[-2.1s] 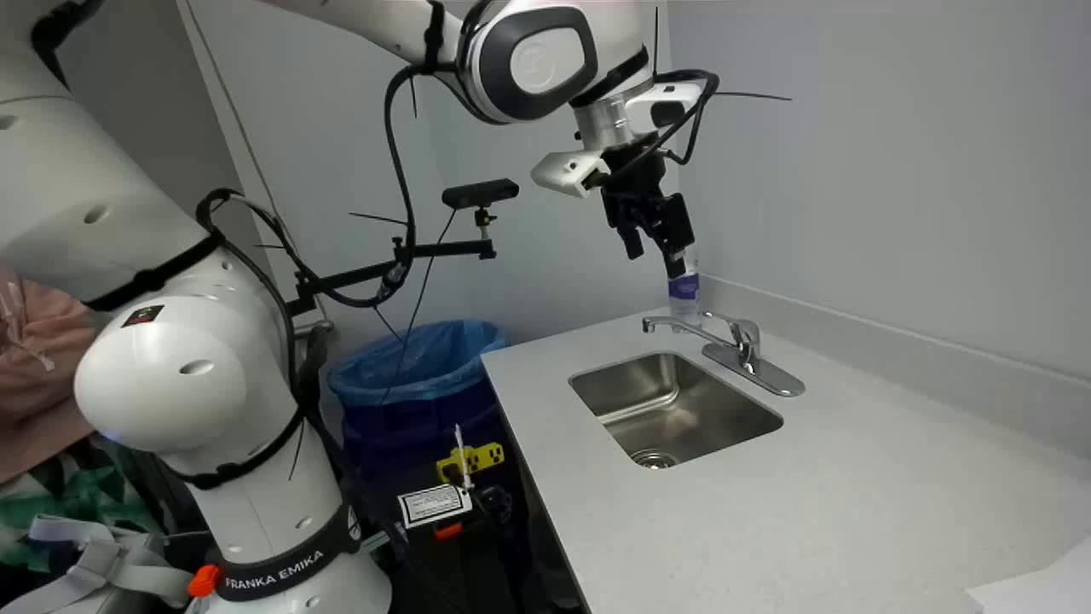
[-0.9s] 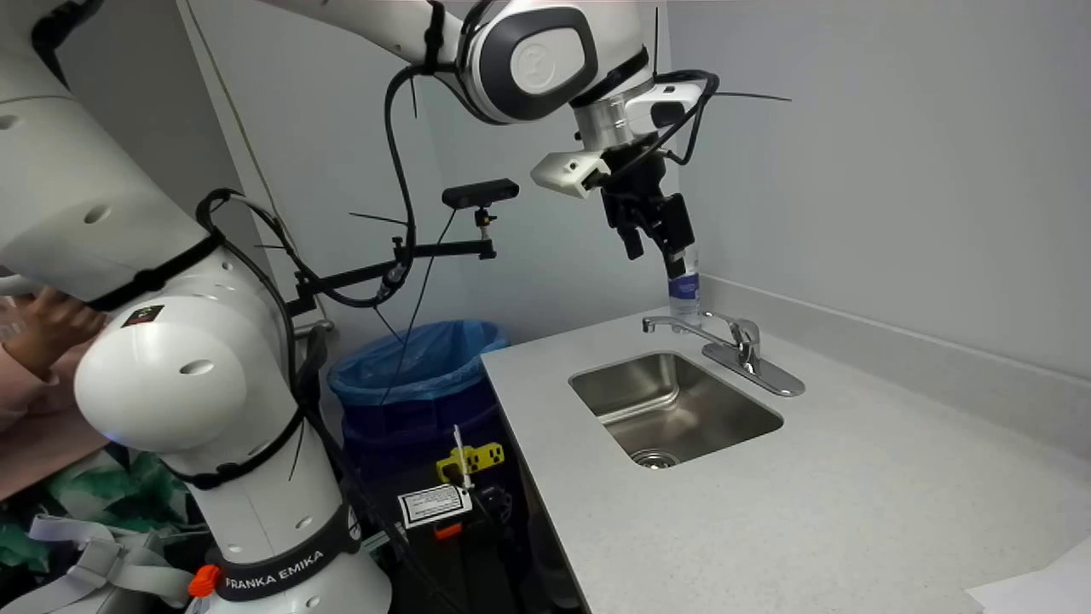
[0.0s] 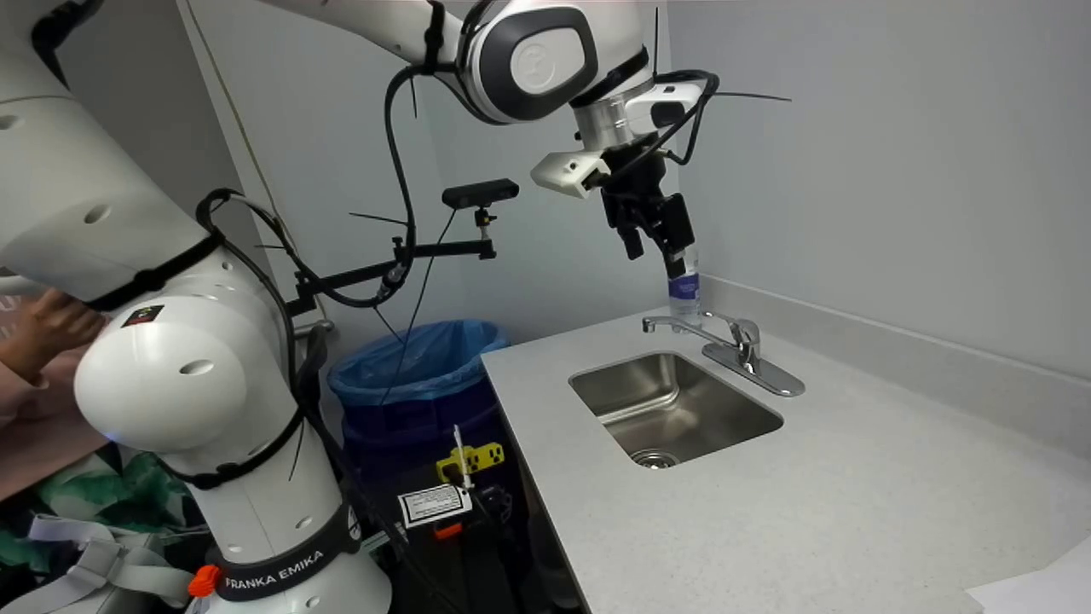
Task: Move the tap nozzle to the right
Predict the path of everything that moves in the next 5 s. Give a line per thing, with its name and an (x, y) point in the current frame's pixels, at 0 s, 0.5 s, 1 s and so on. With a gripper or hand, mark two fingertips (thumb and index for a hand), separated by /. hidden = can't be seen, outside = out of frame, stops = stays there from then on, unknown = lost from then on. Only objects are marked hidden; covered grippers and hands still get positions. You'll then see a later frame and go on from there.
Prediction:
human hand: (53, 293)/(85, 302) (72, 301)/(104, 310) outside outside (97, 310)/(124, 314) (47, 327)/(69, 335) outside outside outside outside outside
gripper: (677, 275)/(639, 258) (677, 275)/(639, 258) (677, 281)/(638, 264) (659, 301)/(621, 284) (650, 315)/(611, 299) stops

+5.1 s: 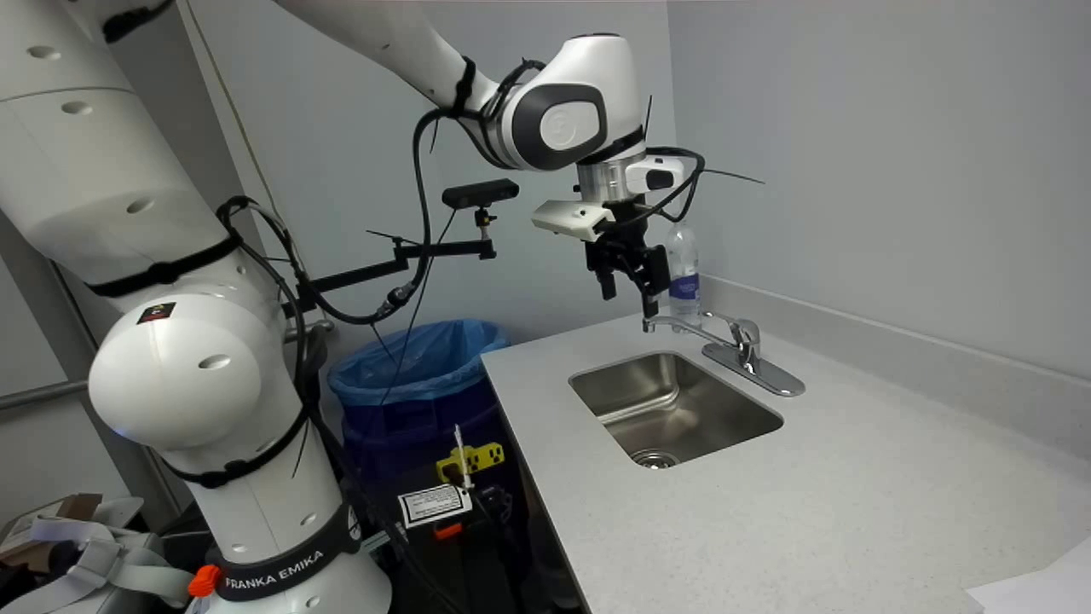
gripper: (651, 315)/(612, 299) (651, 315)/(612, 299) (651, 315)/(612, 299) (651, 315)/(612, 299) (651, 315)/(612, 299) (653, 314)/(614, 298) (681, 298)/(641, 285) (692, 303)/(652, 292) (696, 309)/(659, 297) (692, 327)/(657, 312) (686, 343)/(652, 327)

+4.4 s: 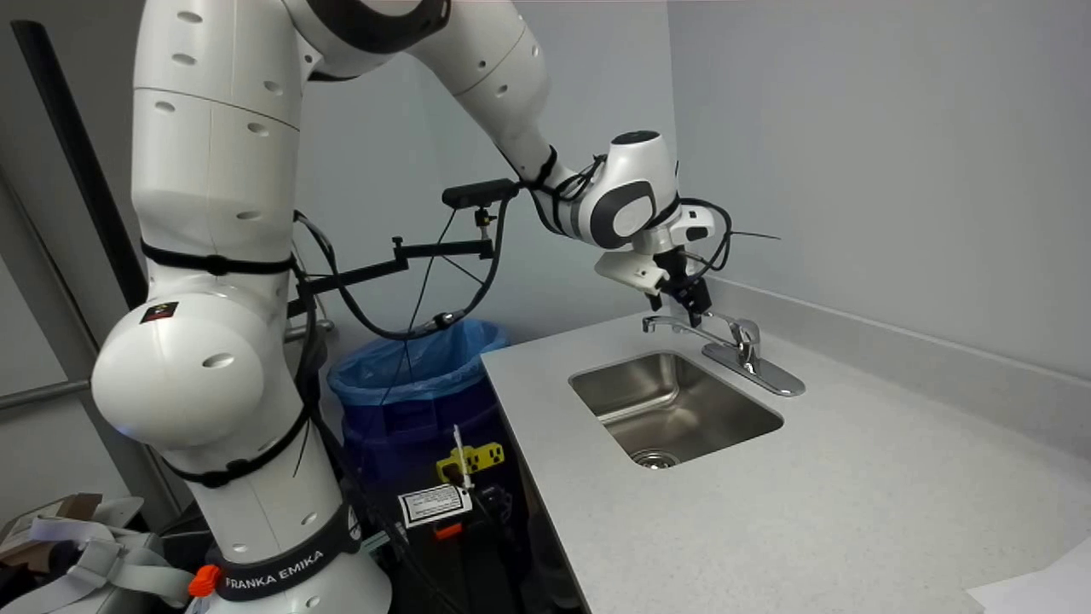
chrome tap nozzle: (689, 329) (689, 329) (689, 329) (697, 333) (721, 342) (734, 346) (743, 347) stops
gripper: (695, 324)/(659, 309) (685, 341)/(651, 325) (692, 347)/(657, 331) (701, 357)/(666, 339) (742, 369)/(702, 350) (789, 375)/(743, 356) (850, 365)/(796, 347) (827, 322)/(777, 308) (736, 284)/(696, 272) (693, 276)/(656, 266) (686, 280)/(649, 270)

